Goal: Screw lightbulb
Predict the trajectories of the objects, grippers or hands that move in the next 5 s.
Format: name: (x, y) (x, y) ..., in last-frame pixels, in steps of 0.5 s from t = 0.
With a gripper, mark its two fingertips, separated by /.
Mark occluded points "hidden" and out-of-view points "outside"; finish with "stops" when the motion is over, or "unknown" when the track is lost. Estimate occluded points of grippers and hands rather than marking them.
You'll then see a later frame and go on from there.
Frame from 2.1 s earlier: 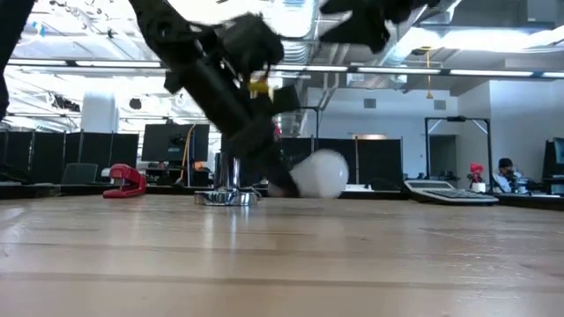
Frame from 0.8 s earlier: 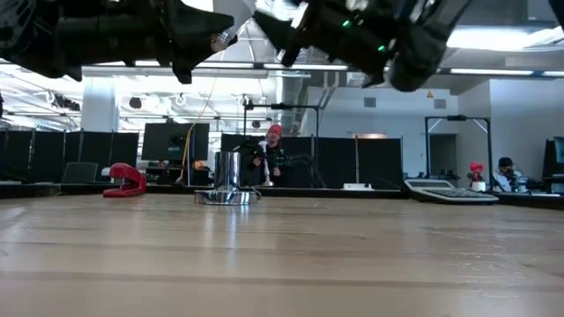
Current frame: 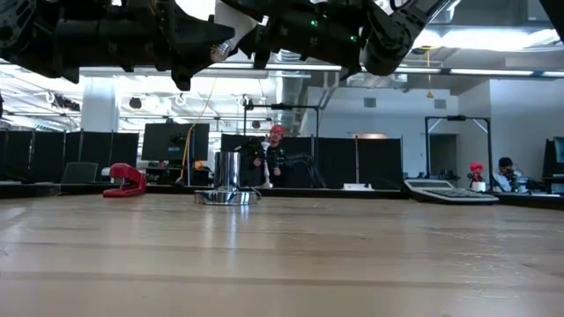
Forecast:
white light bulb: (234, 22) (234, 18) (247, 28) (248, 78) (232, 124) (236, 126) (236, 127) (238, 126) (259, 121) (274, 117) (276, 116)
chrome lamp socket base: (227, 182) (227, 182) (227, 182) (227, 182) (226, 181) (233, 181) (238, 182) (244, 182) (262, 182) (271, 183) (271, 183)
left gripper: (235, 32)/(238, 50) (233, 26)/(236, 45) (221, 51)/(226, 71) (194, 80)/(193, 98) (185, 138)/(190, 133) (209, 163)/(210, 159) (234, 178)/(229, 172) (249, 166)/(245, 163) (262, 153)/(259, 160) (287, 145)/(278, 153) (287, 142)/(278, 150)
right gripper: (219, 0)/(236, 43) (234, 0)/(234, 40) (232, 7)/(251, 49) (230, 63)/(254, 89) (214, 109)/(241, 137) (216, 112)/(246, 140) (212, 114)/(247, 139) (212, 112)/(252, 134) (233, 108)/(273, 131) (245, 103)/(287, 133) (246, 104)/(288, 131)

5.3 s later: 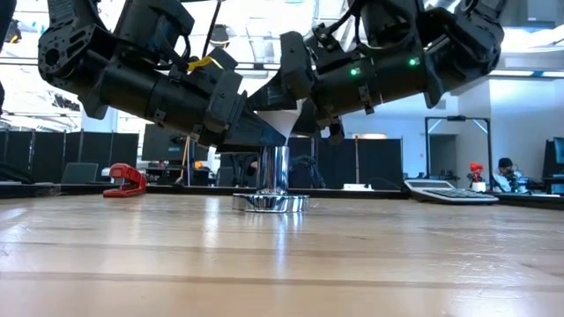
left gripper: (287, 141)/(279, 148) (285, 140)/(278, 148) (285, 141)/(278, 148) (285, 141)/(278, 148) (285, 141)/(278, 148) (286, 141)/(279, 148) (286, 141)/(279, 148) (286, 141)/(279, 148) (286, 140)/(279, 147) (278, 137)/(271, 145) (258, 129)/(255, 140)
right gripper: (246, 104)/(289, 130) (243, 105)/(288, 131) (244, 114)/(288, 134) (265, 105)/(291, 125) (293, 92)/(295, 114) (297, 83)/(296, 90) (304, 64)/(288, 84) (287, 80)/(287, 87) (279, 91)/(298, 101) (273, 90)/(295, 107) (264, 90)/(292, 122)

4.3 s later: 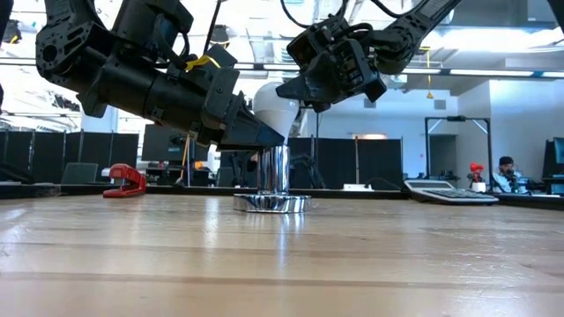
white light bulb: (276, 114) (273, 115) (267, 114) (264, 113) (265, 112) (267, 111) (268, 110) (268, 110) (268, 111) (269, 111) (273, 110)
left gripper: (285, 140)/(278, 147) (266, 132)/(261, 142) (243, 126)/(237, 134) (233, 121)/(225, 128) (233, 118)/(225, 125) (233, 115)/(226, 123) (246, 126)/(239, 135) (262, 117)/(253, 129) (273, 126)/(260, 134) (275, 130)/(263, 138) (277, 131)/(265, 139)
right gripper: (276, 91)/(297, 101) (268, 90)/(293, 116) (254, 89)/(286, 116) (247, 89)/(284, 112) (245, 90)/(286, 112) (243, 91)/(289, 112) (243, 90)/(290, 111) (241, 91)/(288, 107) (242, 91)/(289, 108) (242, 91)/(290, 108) (246, 102)/(289, 119)

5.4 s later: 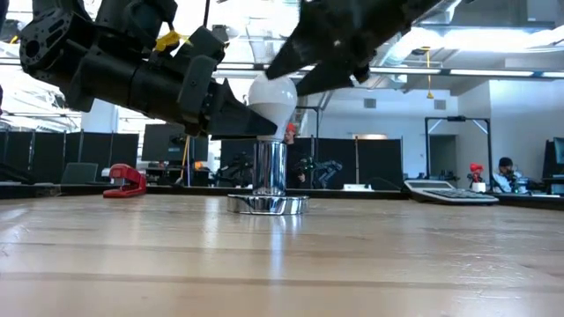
white light bulb: (272, 108) (273, 108) (274, 108) (275, 108) (275, 110) (266, 109) (257, 107) (260, 108) (269, 109) stops
left gripper: (278, 129)/(265, 137) (278, 129)/(266, 138) (279, 129)/(267, 138) (279, 129)/(267, 138) (279, 132)/(266, 140) (258, 133)/(254, 140) (221, 124)/(216, 128) (178, 96)/(174, 102) (170, 87)/(170, 99) (164, 84)/(169, 98) (161, 83)/(168, 97)
right gripper: (266, 77)/(294, 93) (296, 16)/(285, 46) (295, 63)/(291, 81) (284, 82)/(298, 89) (280, 87)/(300, 91) (264, 87)/(290, 101) (246, 86)/(281, 108) (235, 88)/(282, 109) (244, 90)/(290, 113) stops

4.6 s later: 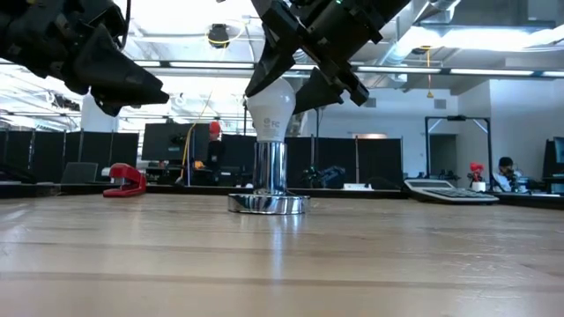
white light bulb: (271, 110) (267, 109) (264, 109) (260, 109) stops
chrome lamp socket base: (270, 182) (266, 182) (262, 182) (258, 182) stops
left gripper: (163, 84)/(169, 98) (160, 82)/(168, 96) (158, 81)/(167, 95) (156, 81)/(166, 95) (157, 82)/(166, 95) (162, 77)/(170, 91) (175, 72)/(179, 83) (194, 73)/(195, 81) (201, 82)/(208, 93) (211, 86)/(221, 100) (230, 81)/(237, 99)
right gripper: (246, 94)/(293, 113) (242, 93)/(290, 112) (239, 91)/(286, 111) (235, 88)/(282, 111) (247, 51)/(286, 79) (294, 11)/(318, 34) (352, 45)/(366, 52) (379, 87)/(385, 89) (360, 83)/(363, 90) (310, 69)/(306, 82) (290, 83)/(283, 100)

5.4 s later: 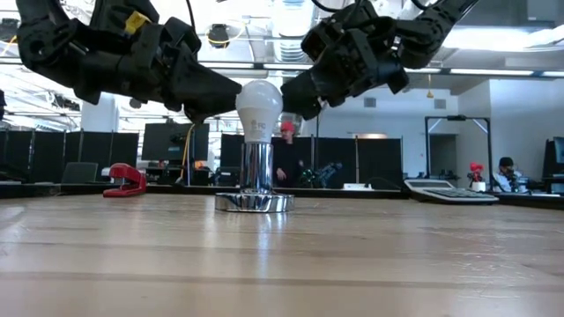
left gripper: (242, 87)/(244, 103) (243, 90)/(244, 106) (244, 92)/(244, 106) (245, 93)/(245, 106) (242, 100)/(243, 111) (240, 106)/(241, 119) (226, 107)/(227, 117) (215, 105)/(221, 117) (233, 104)/(236, 116) (241, 107)/(242, 118) (241, 111)/(242, 121)
right gripper: (281, 87)/(279, 106) (273, 87)/(275, 105) (269, 87)/(273, 105) (268, 89)/(273, 105) (272, 98)/(274, 111) (272, 98)/(274, 111) (274, 104)/(278, 116) (274, 98)/(275, 109) stops

